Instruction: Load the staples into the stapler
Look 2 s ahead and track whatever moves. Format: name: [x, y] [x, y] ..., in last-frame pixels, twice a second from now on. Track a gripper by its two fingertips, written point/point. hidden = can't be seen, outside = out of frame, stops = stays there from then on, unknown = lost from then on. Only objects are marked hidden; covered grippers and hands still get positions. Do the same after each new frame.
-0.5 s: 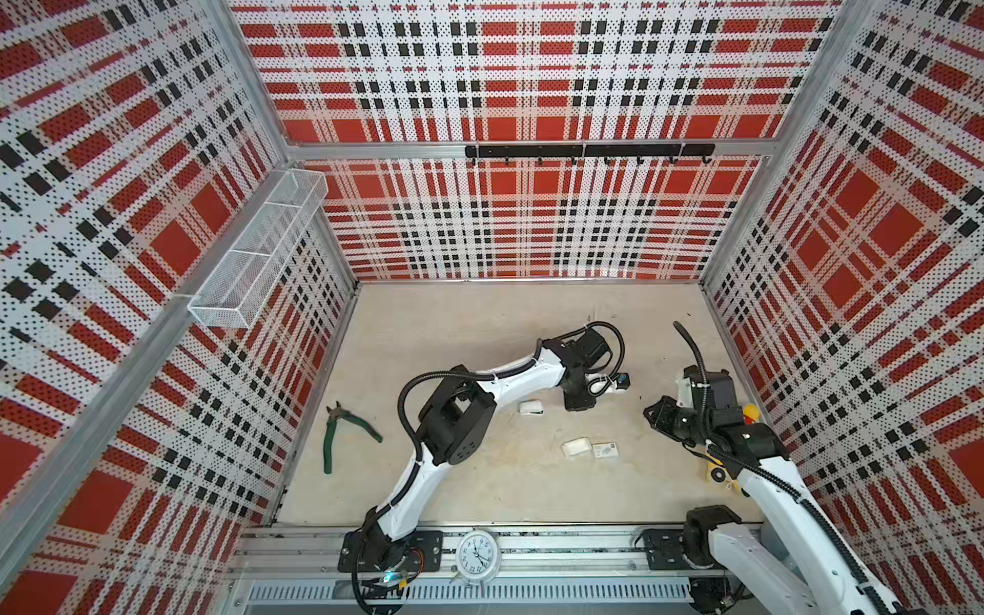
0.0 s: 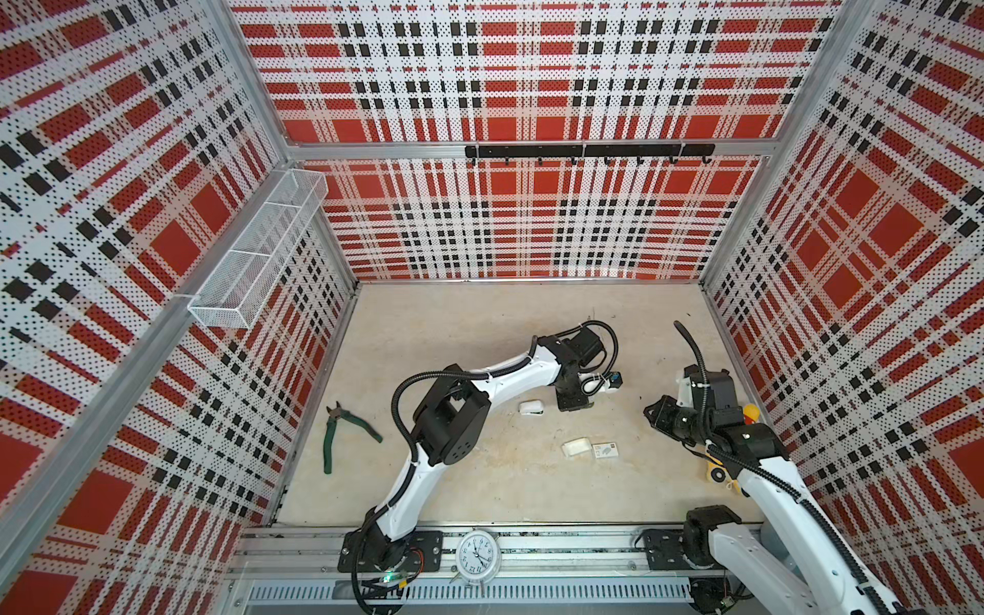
left gripper: [564, 409]/[589, 406] [555, 384]/[581, 377] [490, 380]/[509, 363] [449, 400]/[459, 374] [432, 404]/[436, 371]
right gripper: [649, 424]/[644, 409] [638, 407]/[630, 392] [623, 391]/[617, 374] [633, 393]/[631, 370] [641, 391]/[641, 364]

